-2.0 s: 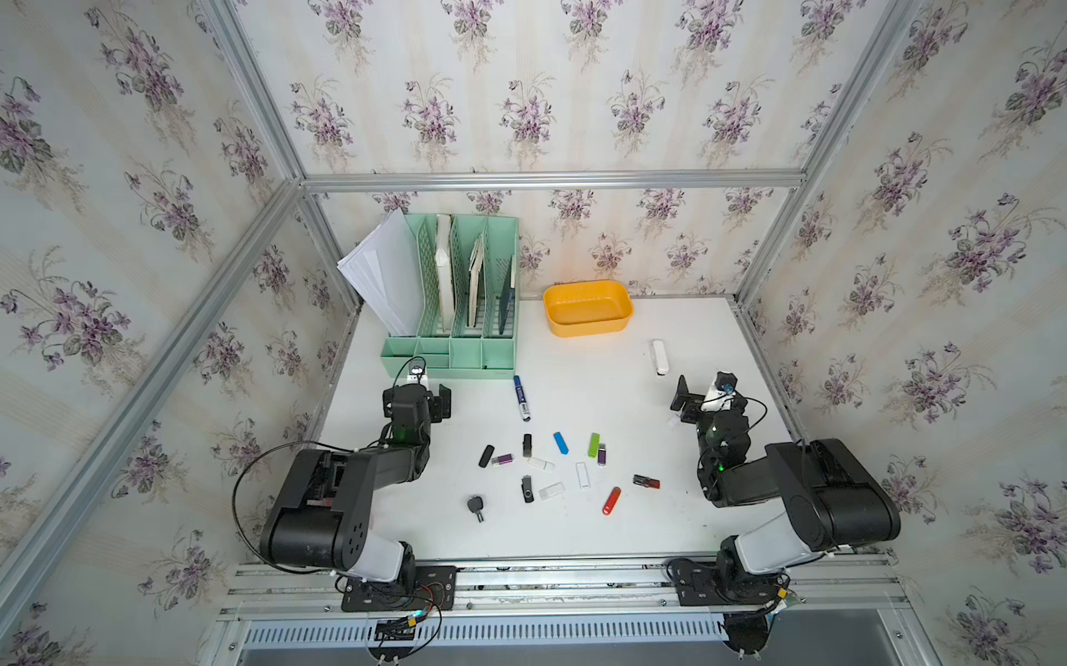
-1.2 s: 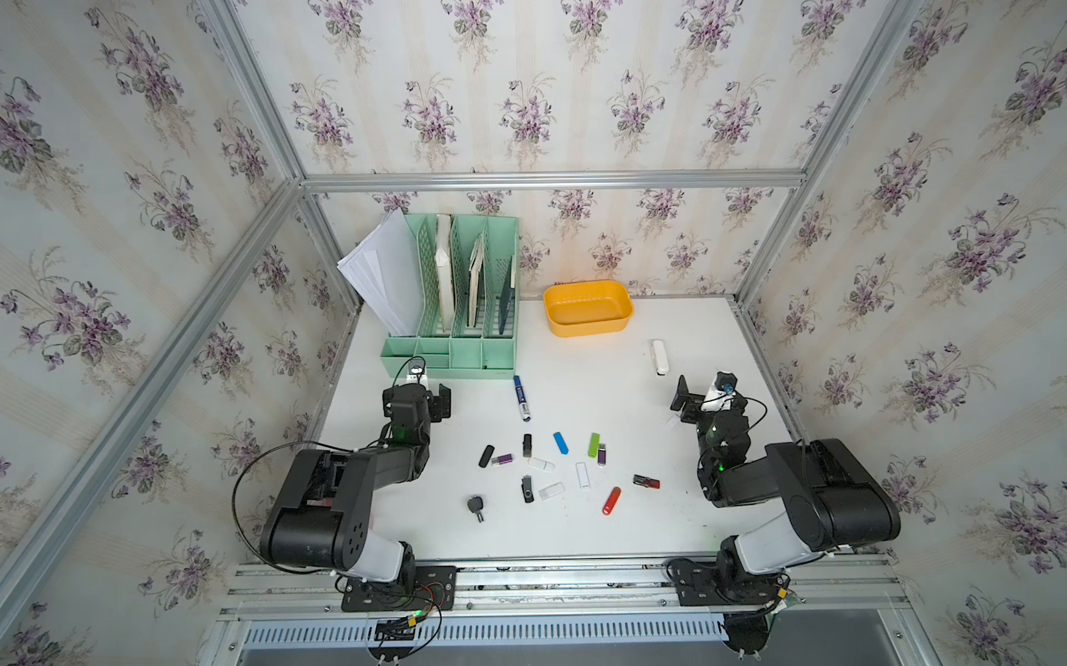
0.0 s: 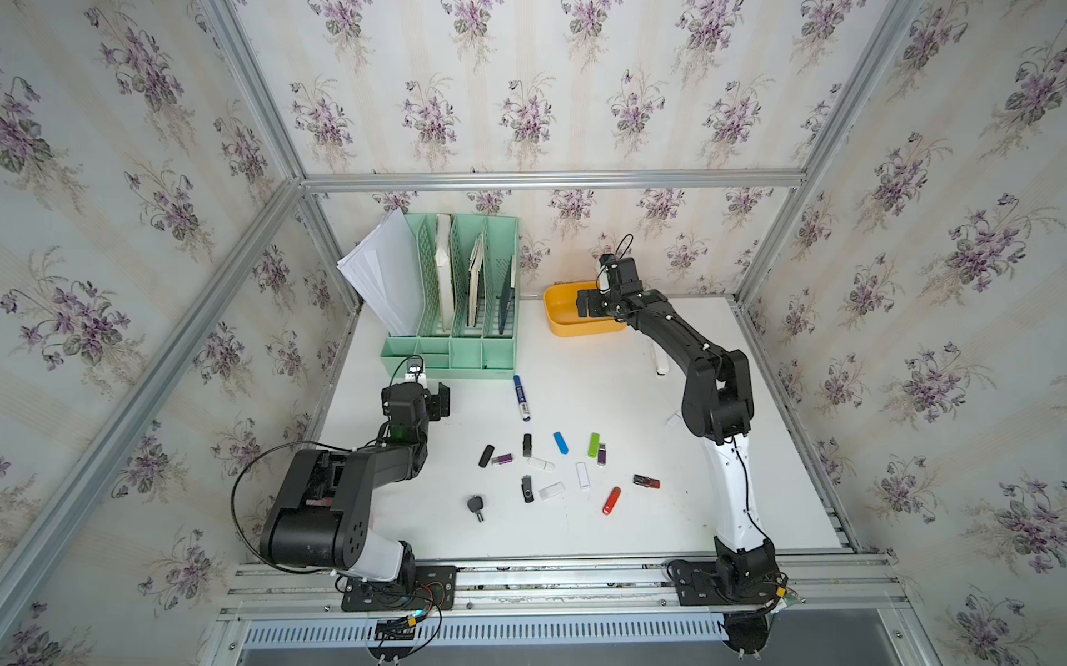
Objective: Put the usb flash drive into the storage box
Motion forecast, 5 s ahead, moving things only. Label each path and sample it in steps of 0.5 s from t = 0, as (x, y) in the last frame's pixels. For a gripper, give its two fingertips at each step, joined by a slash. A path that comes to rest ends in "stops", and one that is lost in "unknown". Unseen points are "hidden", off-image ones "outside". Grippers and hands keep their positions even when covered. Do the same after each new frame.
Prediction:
orange storage box: (589, 306) (589, 307) (591, 309) (597, 313) (600, 318) (604, 338) (597, 352) (591, 359) stops
robot's left gripper: (399, 386)/(440, 385) (399, 386)/(440, 385) (399, 386)/(440, 385) (399, 386)/(440, 385) (399, 386)/(440, 385) (399, 386)/(440, 385) (399, 386)/(440, 385) (399, 386)/(440, 385) (399, 386)/(439, 385) (398, 342)/(442, 342) (437, 403)/(480, 410)
robot's right gripper: (578, 302)/(611, 300) (572, 310)/(603, 312) (574, 319)/(604, 323) (582, 316)/(612, 322) (575, 327)/(603, 334) (563, 363)/(591, 366) (546, 383)/(574, 384) (540, 389)/(569, 387) (567, 324)/(605, 323) (643, 386)/(684, 396) (661, 407)/(694, 421)

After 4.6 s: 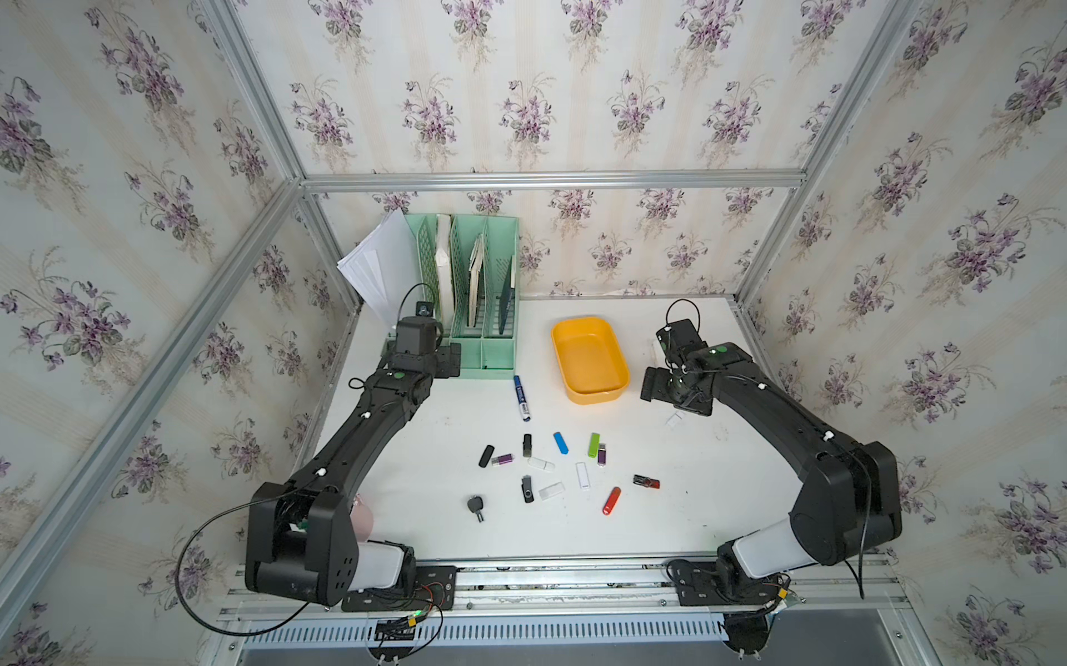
orange storage box: (590, 358) (590, 358) (593, 359) (609, 365) (625, 370) (624, 372) (618, 373) (601, 378) (594, 384) stops
robot's left gripper: (406, 348)/(450, 349) (438, 405)/(480, 412) (445, 406)/(488, 411) (442, 413)/(484, 418) (442, 413)/(485, 418) (442, 414)/(484, 419) (439, 416)/(482, 421) (436, 423)/(479, 427) (438, 424)/(481, 428) (456, 441)/(497, 449) (465, 452)/(501, 458)
robot's right gripper: (648, 393)/(688, 404) (660, 399)/(692, 413) (600, 357)/(636, 368) (533, 371)/(567, 372) (590, 396)/(627, 401) (587, 362)/(622, 365) (561, 362)/(590, 357) (543, 397)/(563, 391) (560, 389)/(589, 380) (633, 379)/(675, 387) (652, 400)/(693, 414)

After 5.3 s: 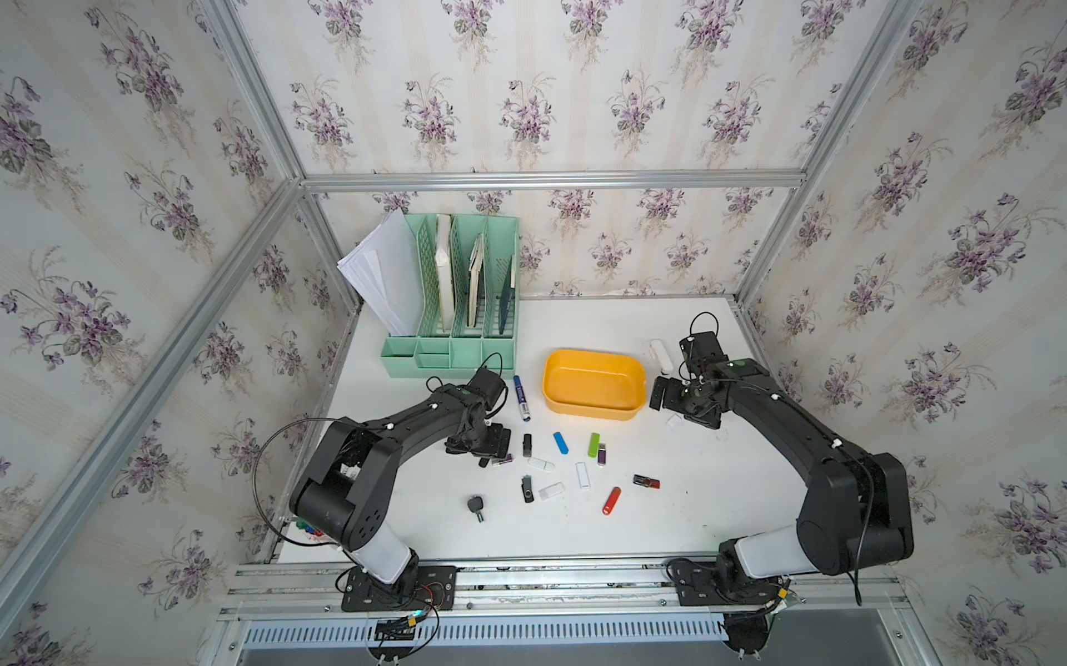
white usb flash drive: (675, 418) (675, 418) hidden hidden (675, 418) (675, 418) (677, 419) (677, 420) (677, 421) (676, 423) (662, 384)
robot's right gripper: (652, 403)/(692, 417) (655, 410)/(695, 424) (657, 421)/(696, 436) (664, 424)/(700, 439) (665, 409)/(694, 421) (669, 412)/(693, 422) (672, 414)/(691, 422) (671, 416)/(690, 423) (673, 422)/(685, 426) (674, 423)/(682, 426) (661, 373)/(669, 376)

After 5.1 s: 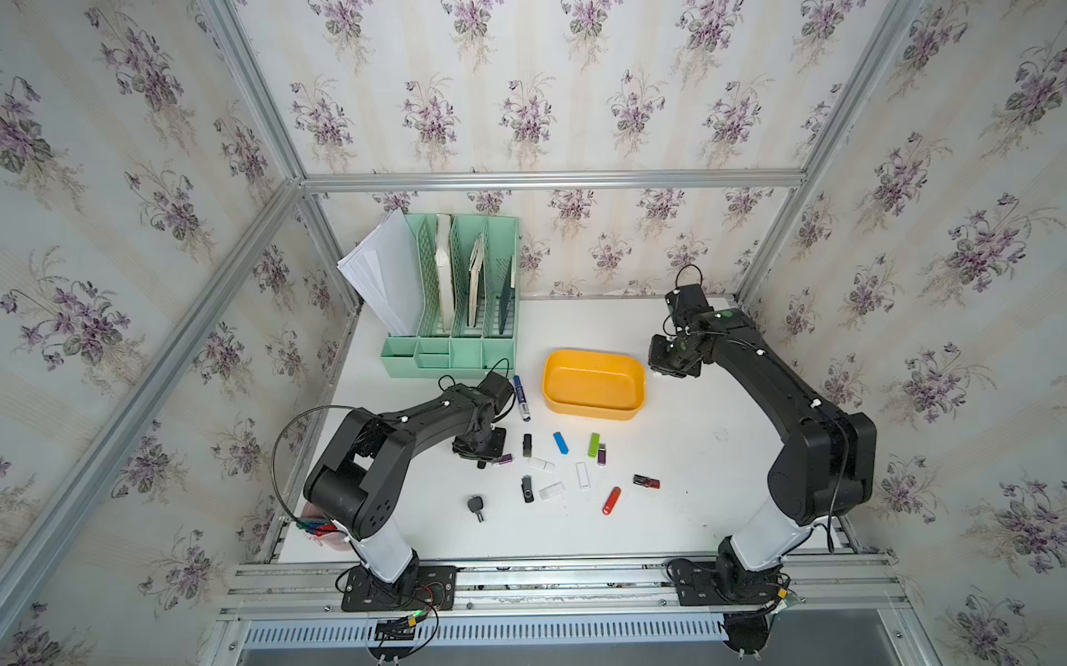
white usb flash drive: (659, 375) (625, 386) (621, 391) stops
black usb flash drive: (485, 455) (485, 455) (485, 455) (486, 456) (491, 453) (508, 422) (537, 402) (554, 386) (556, 383) stops
robot's left gripper: (480, 461)/(489, 462) (480, 461)/(489, 462) (480, 462)/(489, 463) (481, 462)/(490, 463) (488, 456)/(496, 457) (506, 419)/(515, 420) (536, 396)/(545, 398) (552, 384)/(560, 386) (557, 378)/(564, 380) stops
robot's right gripper: (652, 367)/(660, 369) (615, 382)/(623, 383) (618, 388)/(626, 389) (616, 393)/(631, 393) (617, 370)/(638, 372) (668, 388)/(694, 396) (651, 403)/(679, 410) (639, 401)/(667, 407) (652, 418)/(682, 426) (641, 445)/(672, 452) (636, 452)/(667, 459)

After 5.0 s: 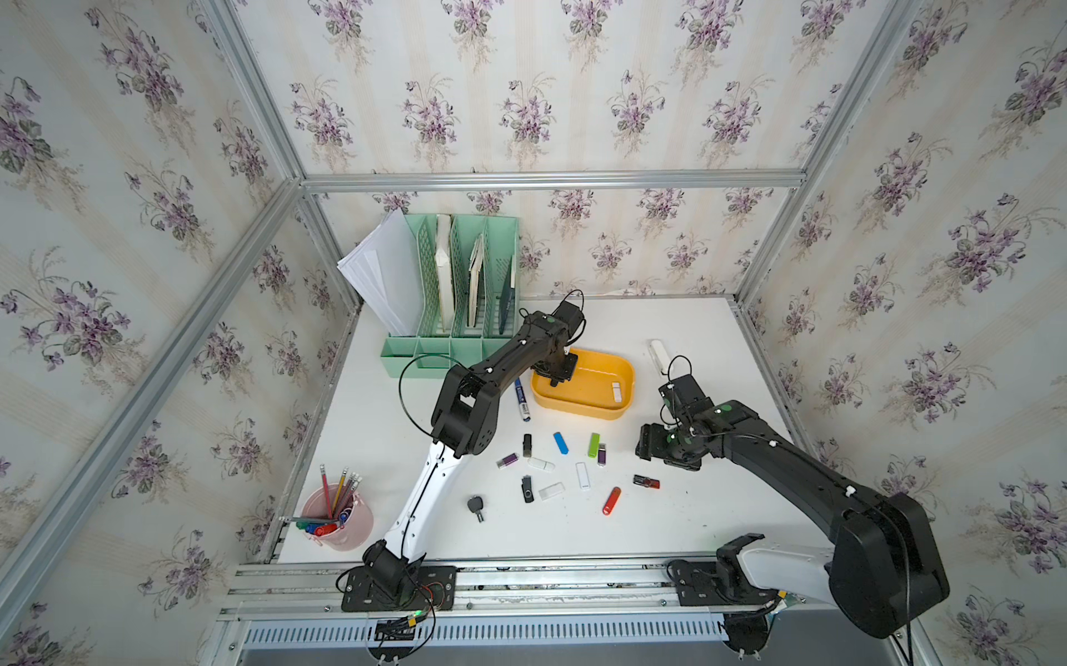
robot's left gripper: (554, 374)/(562, 377) (551, 369)/(566, 373) (509, 391)/(530, 396) (489, 437)/(514, 442) (492, 450)/(516, 456) (495, 456)/(515, 465) (501, 456)/(514, 462) stops
robot's right gripper: (636, 452)/(667, 459) (633, 459)/(664, 465) (625, 468)/(656, 473) (619, 477)/(649, 481) (621, 484)/(650, 488) (622, 486)/(651, 490) (625, 485)/(653, 490) (635, 489)/(656, 493) (632, 483)/(652, 486) (629, 475)/(651, 477) (637, 483)/(646, 484)

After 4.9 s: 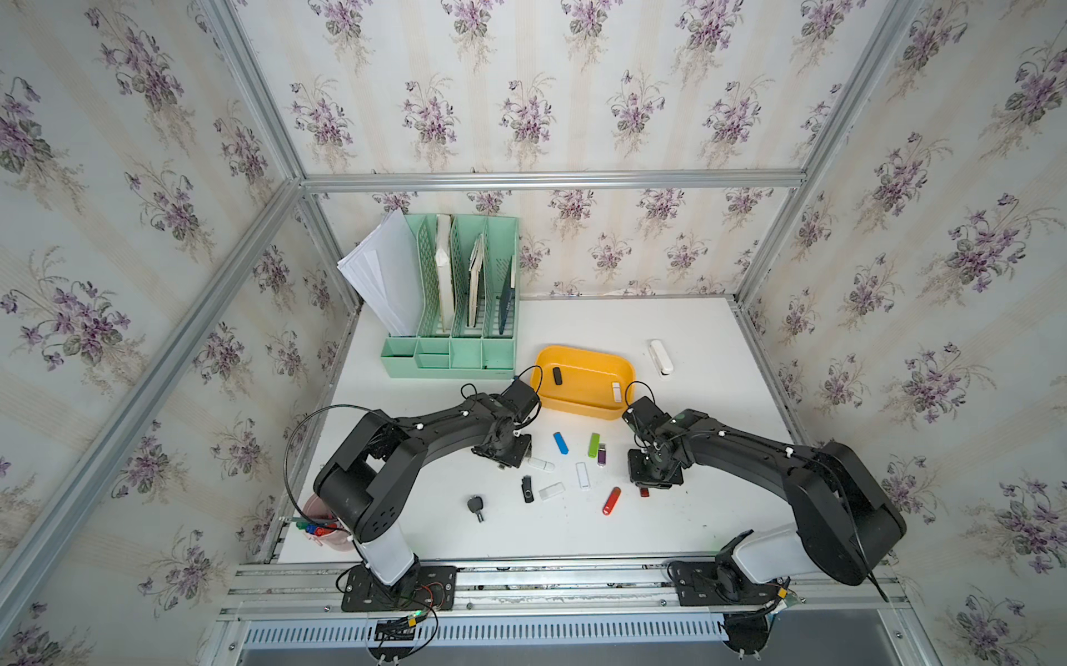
red and black usb flash drive: (642, 486) (639, 476) (621, 418) (606, 392) stops
purple usb flash drive: hidden hidden hidden hidden hidden hidden (508, 452) (531, 410) hidden hidden (550, 383)
robot's left gripper: (503, 459)/(511, 462) (503, 459)/(511, 462) (503, 459)/(511, 462) (503, 459)/(510, 462) (503, 460)/(510, 463) (503, 459)/(510, 462) (506, 446)/(513, 449) (526, 402)/(533, 406) (552, 373)/(559, 377) stops
robot's right gripper: (637, 483)/(647, 483) (636, 475)/(644, 476) (620, 419)/(628, 420) (601, 382)/(608, 383) (598, 389)/(605, 389) (594, 387)/(611, 386) (598, 366)/(618, 366) (628, 366)/(648, 369) (650, 377)/(671, 381) (663, 385)/(684, 390) (663, 392)/(684, 397)

